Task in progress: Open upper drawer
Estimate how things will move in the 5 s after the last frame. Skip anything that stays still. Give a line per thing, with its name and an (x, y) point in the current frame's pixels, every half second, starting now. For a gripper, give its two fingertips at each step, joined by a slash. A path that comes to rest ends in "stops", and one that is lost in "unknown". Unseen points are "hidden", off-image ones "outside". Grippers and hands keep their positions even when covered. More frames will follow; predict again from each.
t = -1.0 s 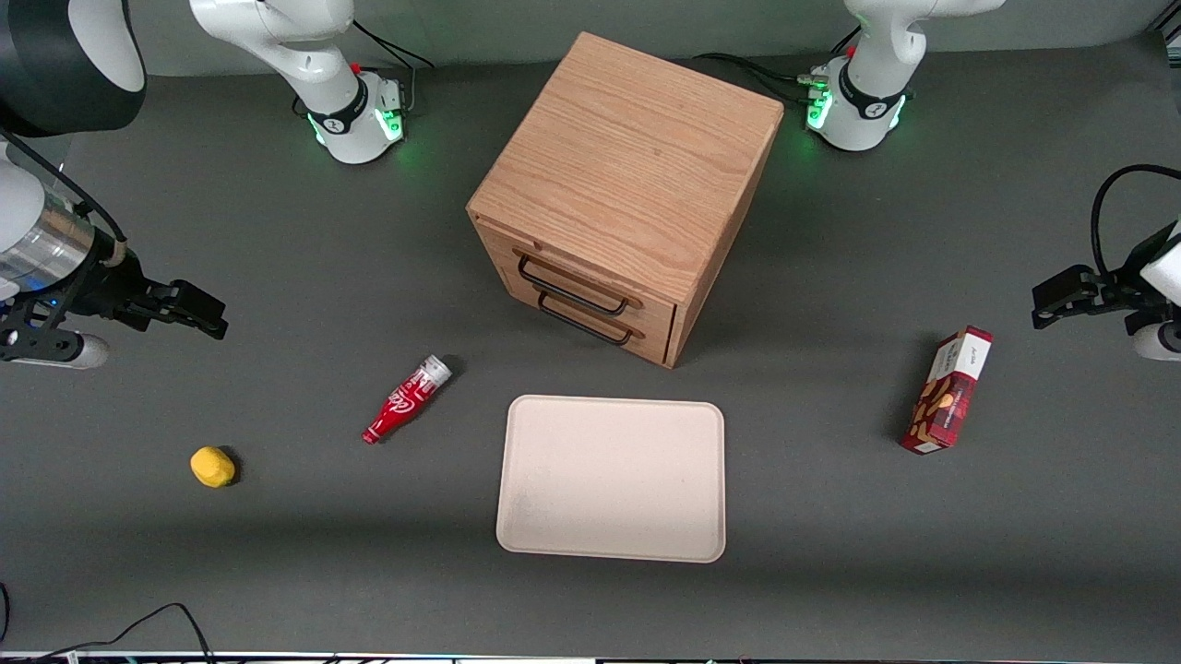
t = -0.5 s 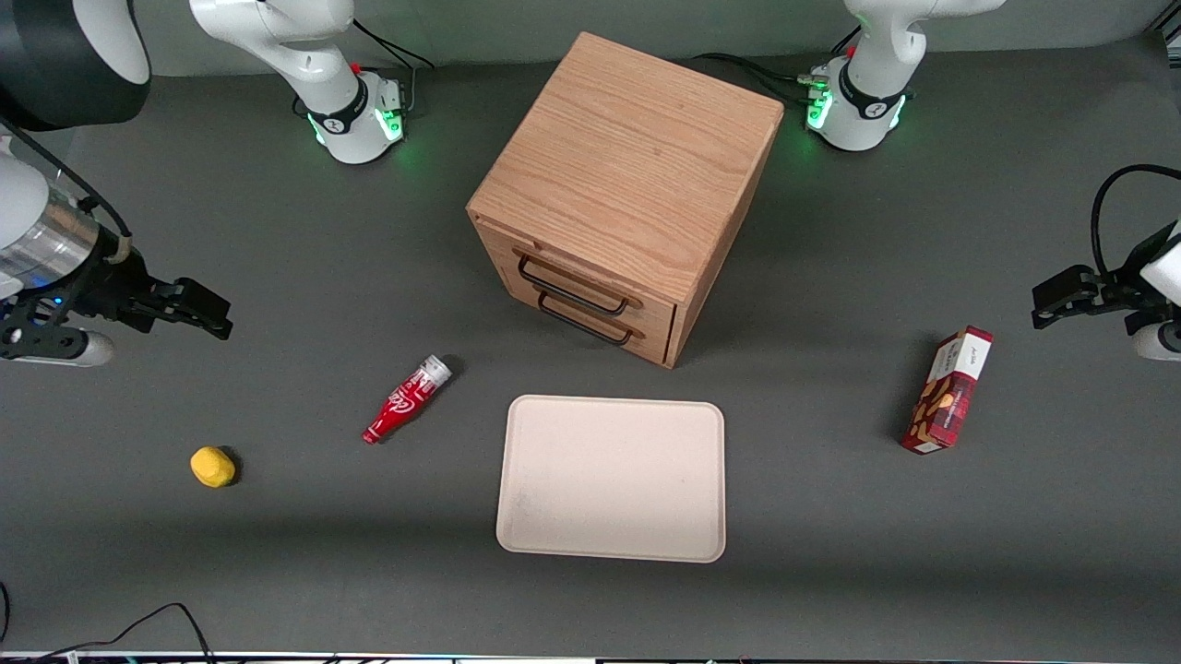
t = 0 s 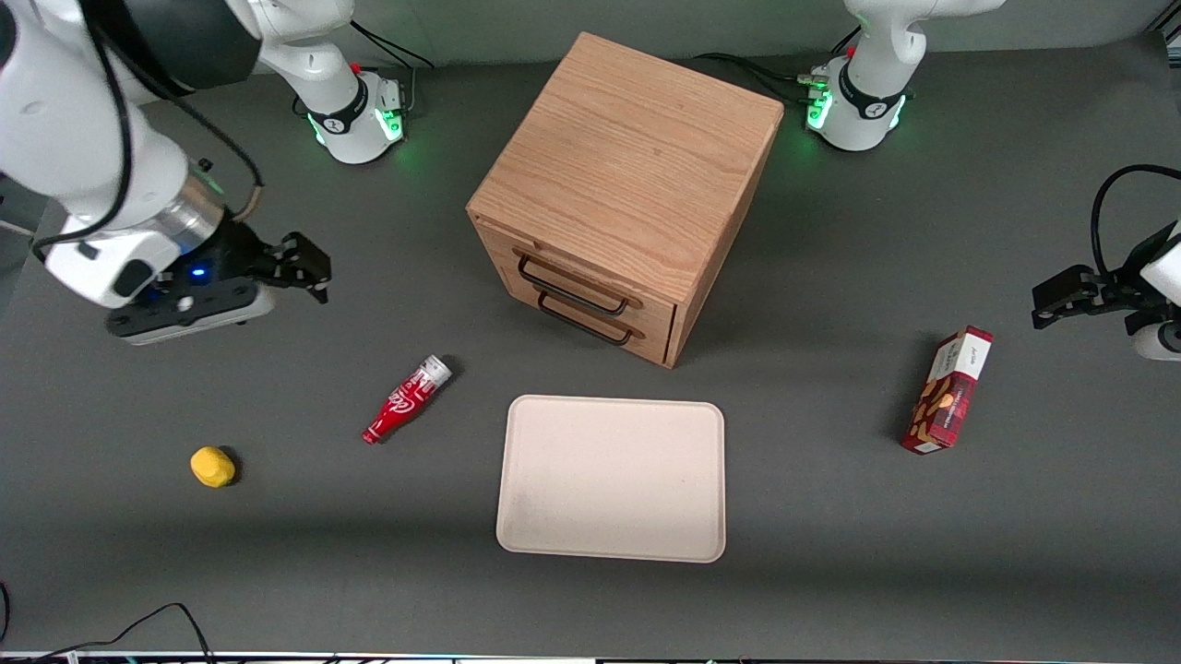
upper wooden drawer with black handle: (609, 218) (609, 218) (609, 218) (609, 218) (606, 224) (600, 236) (587, 261) (570, 294) (552, 328) (546, 339) (546, 339)
gripper: (247, 317)/(322, 297) (382, 305)/(441, 261) (489, 337)/(526, 282) (539, 332)/(567, 276) (549, 344)/(574, 288) (544, 362)/(566, 307) (495, 416)/(521, 360) (467, 453)/(496, 396) (452, 473)/(485, 416) (461, 456)/(501, 398) (361, 386)/(423, 340)

